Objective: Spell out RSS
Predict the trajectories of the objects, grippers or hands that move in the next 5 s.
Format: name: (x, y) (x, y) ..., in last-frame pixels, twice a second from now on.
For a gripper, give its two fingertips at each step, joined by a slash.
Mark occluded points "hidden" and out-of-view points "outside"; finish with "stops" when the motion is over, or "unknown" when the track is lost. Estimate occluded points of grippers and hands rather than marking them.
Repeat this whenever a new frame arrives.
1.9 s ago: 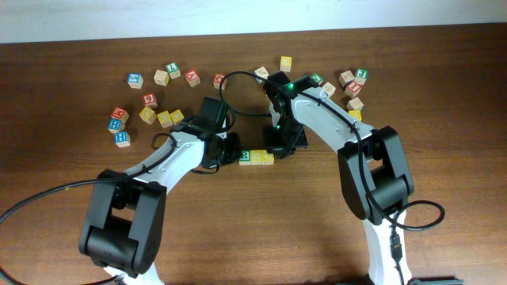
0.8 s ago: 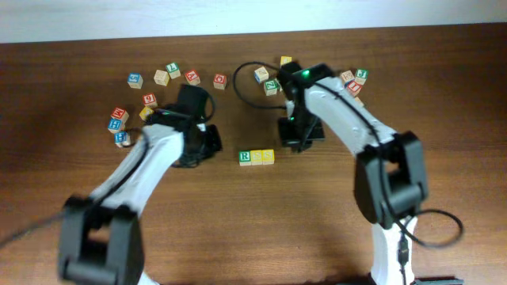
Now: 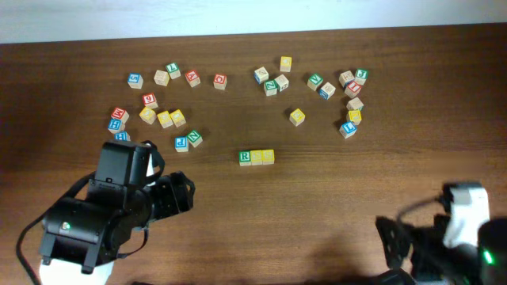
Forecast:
robot's left gripper: (153, 200)/(189, 188) (142, 244)/(179, 242) (132, 266)/(169, 266) (132, 270)/(170, 270) stops
robot's right gripper: (377, 220)/(425, 219) (381, 234)/(428, 235) (381, 236)/(428, 236) (381, 236)/(428, 236) (395, 226)/(443, 239) (384, 188)/(429, 190) (363, 170)/(407, 164) (357, 167)/(399, 161) (347, 173)/(388, 166) (354, 172)/(395, 168) (355, 172)/(396, 168)

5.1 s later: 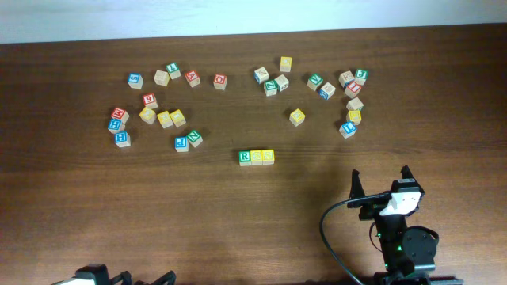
robot's left gripper: (132, 270)/(170, 270) (132, 270)/(170, 270) (132, 253)/(171, 257) (124, 190)/(175, 201) (127, 170)/(178, 181) (126, 168)/(174, 172) (135, 181)/(177, 181) (134, 182)/(175, 180) (124, 183)/(166, 179) (119, 185)/(162, 179) (120, 185)/(162, 179)

